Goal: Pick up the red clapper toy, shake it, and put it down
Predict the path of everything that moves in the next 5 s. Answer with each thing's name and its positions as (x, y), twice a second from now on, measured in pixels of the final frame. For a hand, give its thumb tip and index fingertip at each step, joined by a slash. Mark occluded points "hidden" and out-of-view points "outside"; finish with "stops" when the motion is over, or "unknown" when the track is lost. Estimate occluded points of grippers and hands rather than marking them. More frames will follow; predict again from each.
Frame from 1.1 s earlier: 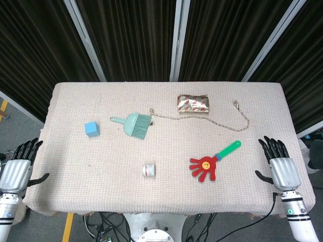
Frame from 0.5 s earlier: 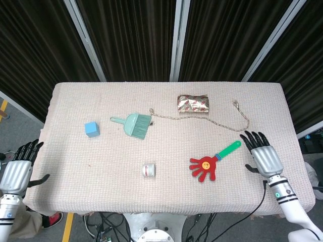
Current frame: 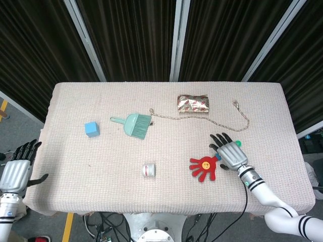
red hand-shaped clapper toy with green handle: (213, 162) (212, 161) (212, 161) (208, 158) (208, 149) (212, 142) (212, 141) (217, 134) (222, 129) (214, 143) (211, 141)
right robot hand: (221, 165)/(209, 146) (215, 163)/(208, 152) (214, 163)/(210, 155) (210, 160)/(207, 152) (209, 153)/(210, 145) (214, 147)/(215, 138) (212, 145)/(214, 137) (217, 140)/(219, 132) (223, 138)/(225, 130) (214, 147)/(215, 138) (211, 145)/(212, 137)

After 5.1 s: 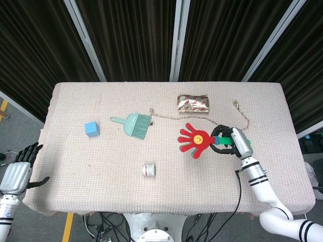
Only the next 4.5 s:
red hand-shaped clapper toy with green handle: (210, 141) (227, 126) (224, 133) (216, 139) (222, 132) (229, 128) (216, 147) (213, 150) (209, 152) (209, 152)
right robot hand: (210, 145)/(212, 136) (227, 138)/(231, 128) (224, 141)/(227, 132) (217, 142)/(219, 134) (222, 140)/(225, 131) (226, 139)/(231, 130) (216, 150)/(216, 142) (216, 155)/(217, 137) (223, 161)/(227, 127) (233, 161)/(237, 128)

